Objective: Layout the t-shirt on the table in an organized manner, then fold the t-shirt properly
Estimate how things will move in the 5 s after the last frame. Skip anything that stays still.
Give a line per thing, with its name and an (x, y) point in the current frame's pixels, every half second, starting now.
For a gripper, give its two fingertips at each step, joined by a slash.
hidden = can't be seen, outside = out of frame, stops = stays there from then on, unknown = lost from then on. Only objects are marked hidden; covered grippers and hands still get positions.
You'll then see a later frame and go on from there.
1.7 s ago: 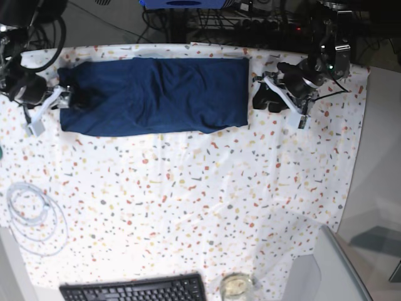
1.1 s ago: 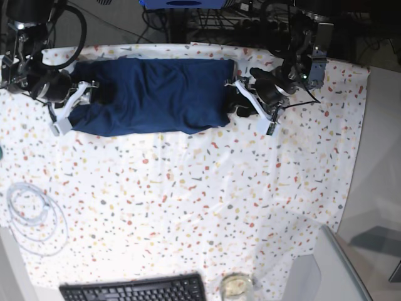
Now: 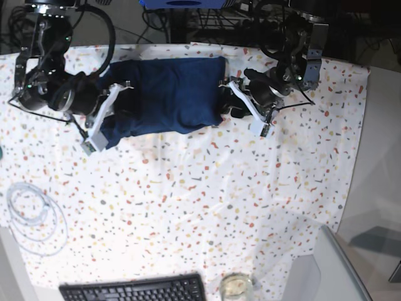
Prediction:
dark blue t-shirt: (163, 97) (175, 95) (179, 95) (180, 95) (181, 95) (182, 95) (182, 95) (182, 95) (183, 95) (187, 97) (188, 96)
robot's left gripper: (229, 115)/(216, 110) (230, 114)/(217, 110) (231, 115)/(218, 111) (316, 113)/(302, 111) (350, 109)/(336, 108) (368, 97)/(356, 98) (377, 99)/(365, 100) (377, 98)/(365, 100) (372, 99)/(360, 100) (373, 103)/(361, 104) (350, 104)/(338, 103)
robot's right gripper: (131, 116)/(129, 116) (176, 101)/(174, 101) (186, 103)/(179, 105) (220, 94)/(196, 106) (244, 80)/(226, 98) (261, 83)/(245, 109) (183, 100)/(179, 103) (210, 80)/(185, 99) (212, 88)/(210, 89) (248, 100)/(247, 101) (232, 98)/(230, 99)

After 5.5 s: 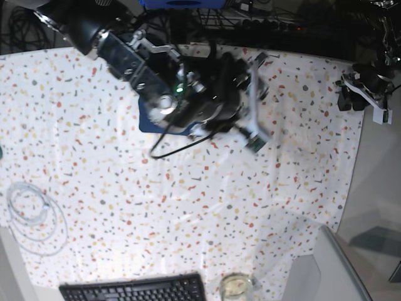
dark blue t-shirt: (189, 96) (190, 96) (192, 98) (195, 103) (196, 106) (196, 106) (195, 106) (199, 103) stops
robot's left gripper: (353, 108)/(341, 108) (376, 97)/(365, 100) (374, 97)/(363, 99) (373, 96)/(362, 98) (373, 96)/(362, 99) (373, 96)/(362, 99) (373, 96)/(362, 98) (373, 97)/(362, 99) (371, 98)/(360, 100) (320, 106)/(306, 103) (279, 105)/(254, 100)
robot's right gripper: (253, 111)/(236, 125) (228, 128)/(201, 149) (210, 134)/(209, 135) (223, 156)/(221, 157) (243, 137)/(227, 150) (247, 88)/(231, 102) (246, 87)/(235, 95) (245, 71)/(243, 73) (249, 67)/(242, 75) (177, 152)/(155, 160) (141, 135)/(120, 140)

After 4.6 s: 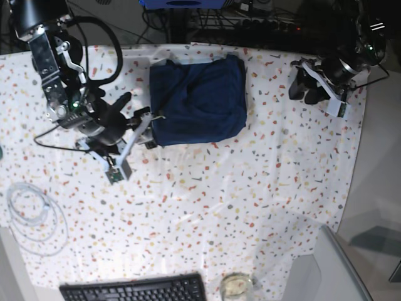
dark blue t-shirt: (198, 102) (198, 102) (198, 102) (191, 104) (187, 114) (184, 120) (180, 121) (176, 121) stops
robot's left gripper: (302, 101)/(289, 97) (266, 104)/(241, 98) (233, 106)/(211, 102) (213, 108)/(208, 106) (202, 138)/(201, 130) (163, 139)/(164, 131) (169, 138)/(170, 131) (171, 152)/(173, 135) (158, 194)/(165, 158) (197, 158)/(197, 158) (212, 103)/(212, 103)
robot's right gripper: (153, 150)/(131, 155) (140, 134)/(119, 139) (137, 131)/(115, 136) (93, 139)/(73, 138) (66, 133)/(48, 128) (70, 109)/(52, 103) (71, 109)/(53, 103) (71, 110)/(53, 104) (71, 111)/(53, 105) (107, 111)/(91, 111) (145, 104)/(144, 105)

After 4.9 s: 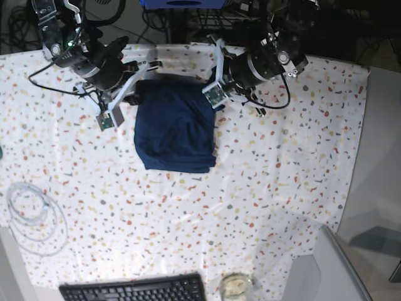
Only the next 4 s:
robot's left gripper: (209, 92)/(209, 92) (208, 107)/(208, 107) (218, 97)/(218, 97) (242, 84)/(242, 84) (302, 69)/(302, 69) (308, 30)/(308, 30) outside outside outside
robot's right gripper: (139, 106)/(139, 106) (156, 109)/(155, 109) (151, 106)/(151, 106) (146, 96)/(145, 96) (142, 142)/(142, 142) (115, 115)/(114, 115) outside outside outside

